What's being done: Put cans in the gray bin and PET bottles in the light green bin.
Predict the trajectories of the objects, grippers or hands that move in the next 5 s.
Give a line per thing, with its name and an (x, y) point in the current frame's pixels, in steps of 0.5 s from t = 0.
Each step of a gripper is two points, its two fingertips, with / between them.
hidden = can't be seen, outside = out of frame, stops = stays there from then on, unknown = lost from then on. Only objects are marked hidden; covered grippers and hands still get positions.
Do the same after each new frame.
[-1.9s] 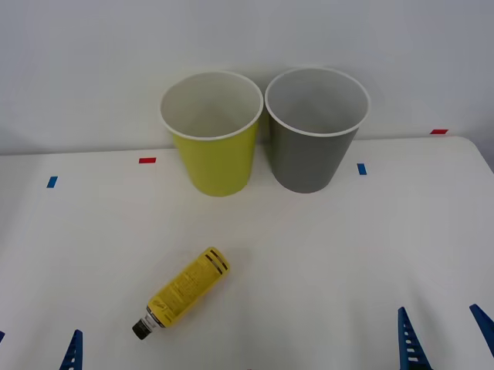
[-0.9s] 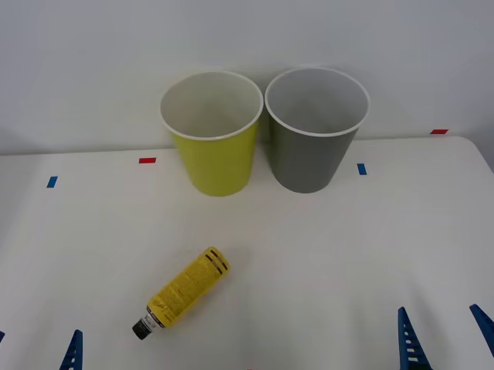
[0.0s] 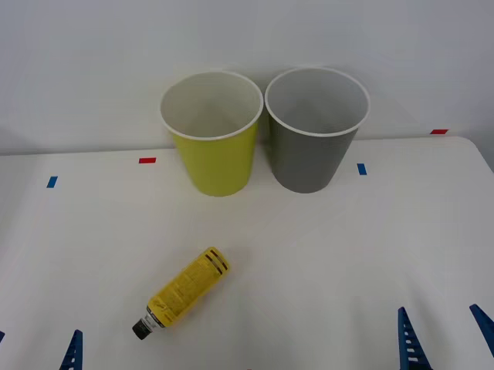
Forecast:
robot's left gripper: (74, 335)/(3, 335) (78, 339)/(8, 338) (88, 340)/(22, 329) (101, 324)/(44, 299) (111, 318)/(62, 283) (120, 305)/(79, 263) (131, 302)/(93, 257) (140, 287)/(103, 241) (151, 291)/(120, 243) (170, 298)/(142, 249) (188, 293)/(157, 249)

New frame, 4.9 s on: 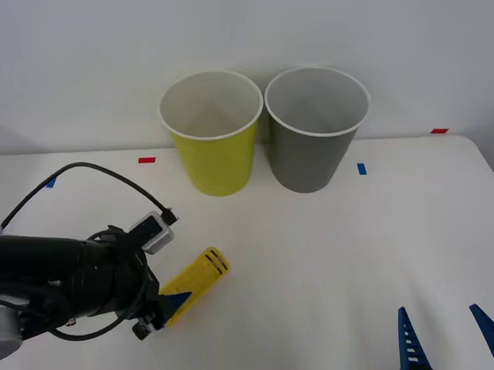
robot's left gripper: (186, 294)/(156, 250) (196, 293)/(163, 252) (199, 294)/(165, 253) (210, 291)/(177, 250) (220, 289)/(184, 254) (228, 289)/(188, 258) (226, 292)/(191, 256) (224, 292)/(189, 257) stops

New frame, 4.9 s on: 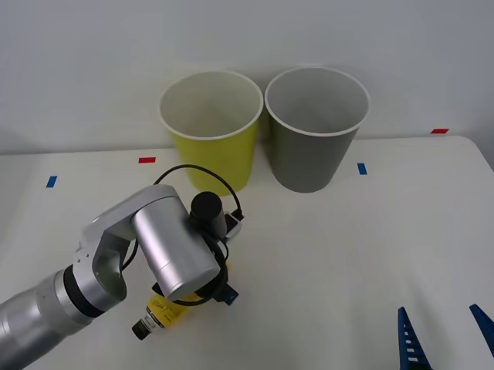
yellow PET bottle with black cap: (185, 290) (185, 290) (185, 290) (186, 292) (192, 282) (190, 263) (194, 228) (198, 193) (170, 151) (152, 112) (153, 78)
robot's left gripper: (222, 290)/(187, 258) (224, 291)/(189, 258) (224, 289)/(194, 260) (213, 280)/(207, 274) (219, 267)/(214, 262) (220, 249)/(214, 244) (227, 198)/(221, 193) (231, 169)/(224, 164) (199, 124)/(192, 119) (160, 68)/(151, 64) (141, 36)/(132, 32)

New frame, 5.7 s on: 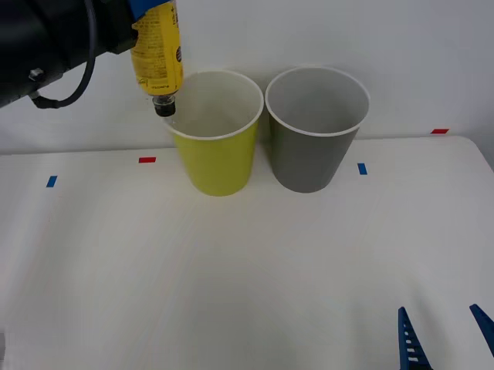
yellow PET bottle with black cap: (154, 32) (194, 20) (210, 21) (206, 24) (205, 28) (214, 67) (224, 139) (217, 150) (215, 150) stops
robot's left gripper: outside outside outside outside outside outside (249, 1)/outside (235, 1)/outside (190, 25)/(133, 9) (142, 64)/(83, 50) (98, 109)/(35, 98)

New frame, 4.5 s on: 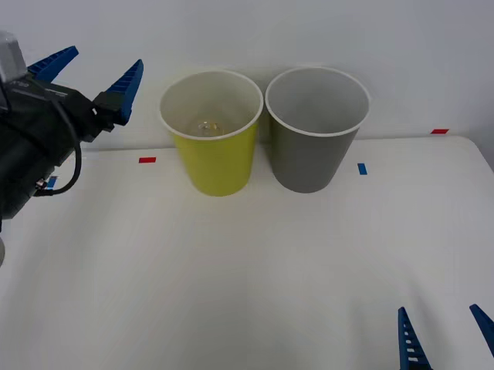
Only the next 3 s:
yellow PET bottle with black cap: (213, 151) (213, 150) (214, 150) (216, 151) (218, 150) (223, 146) (227, 142)
robot's left gripper: (139, 65)/(80, 52) (96, 113)/(33, 102) (87, 166)/(25, 159) (100, 218)/(33, 211) (103, 268)/(36, 264) (101, 312)/(31, 310) (100, 326)/(28, 324)

